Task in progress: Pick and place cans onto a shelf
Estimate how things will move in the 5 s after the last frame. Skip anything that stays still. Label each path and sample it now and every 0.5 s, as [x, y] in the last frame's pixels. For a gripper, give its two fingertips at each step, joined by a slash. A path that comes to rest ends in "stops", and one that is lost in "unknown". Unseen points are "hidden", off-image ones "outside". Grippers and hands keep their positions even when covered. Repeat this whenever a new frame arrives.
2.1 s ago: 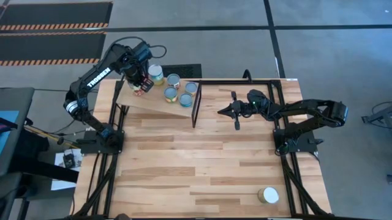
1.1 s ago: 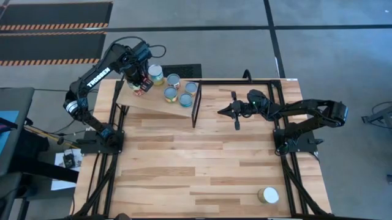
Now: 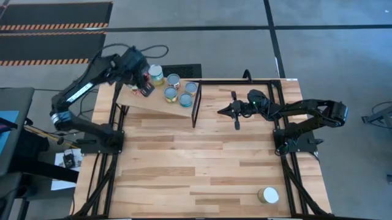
white-lidded jar: [268, 196] [268, 196] [268, 196] [268, 196] [268, 196] [268, 196] [267, 192] [245, 177] [211, 156] [190, 143] [190, 149]
robot's left gripper: [145, 79]/[147, 80] [177, 110]/[177, 110] [173, 128]/[173, 128] [173, 130]/[173, 130] [173, 132]/[173, 132] [173, 136]/[173, 136] [173, 136]/[173, 137] [173, 137]/[173, 137] [172, 142]/[172, 142] stops
robot's right gripper: [217, 112]/[217, 111] [217, 112]/[217, 111] [224, 130]/[224, 130] [246, 163]/[247, 160] [269, 194]/[271, 186] [268, 201]/[271, 193] [266, 198]/[267, 195] [250, 187]/[250, 186] [208, 160]/[208, 160] [195, 146]/[195, 145] [195, 151]/[195, 151]

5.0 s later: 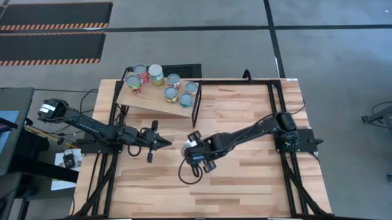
white-lidded jar: [190, 149] [190, 146] [190, 146] [190, 146] [190, 146] [191, 146] [179, 135] [156, 106] [151, 90] stops
robot's left gripper: [172, 144]/[172, 144] [172, 144]/[172, 144] [172, 145]/[171, 145] [175, 144]/[175, 144] [184, 149]/[184, 150] [189, 147]/[188, 150] [182, 141]/[182, 141] [153, 108]/[153, 108] [154, 90]/[154, 90] [154, 86]/[154, 86] [154, 85]/[155, 86]
robot's right gripper: [195, 151]/[195, 151] [193, 150]/[192, 148] [198, 150]/[196, 146] [207, 141]/[207, 140] [215, 134]/[215, 134] [217, 136]/[217, 135] [220, 140]/[220, 140] stops

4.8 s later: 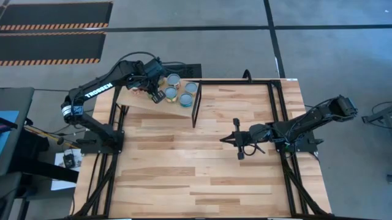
robot's left gripper: [155, 86]/[155, 86] [154, 85]/[155, 86] [157, 81]/[158, 83] [171, 104]/[171, 107] [174, 125]/[174, 127] [172, 127]/[172, 127] [171, 126]/[171, 126] [163, 126]/[163, 126] [156, 122]/[156, 122] [152, 119]/[152, 120] [152, 120]/[152, 120]
robot's right gripper: [220, 141]/[220, 140] [220, 141]/[220, 141] [220, 141]/[220, 140] [219, 140]/[219, 140] [218, 136]/[218, 136] [230, 126]/[230, 126] [239, 123]/[239, 123] [245, 124]/[245, 124] [245, 123]/[245, 123] [245, 117]/[245, 117] [245, 118]/[245, 117]

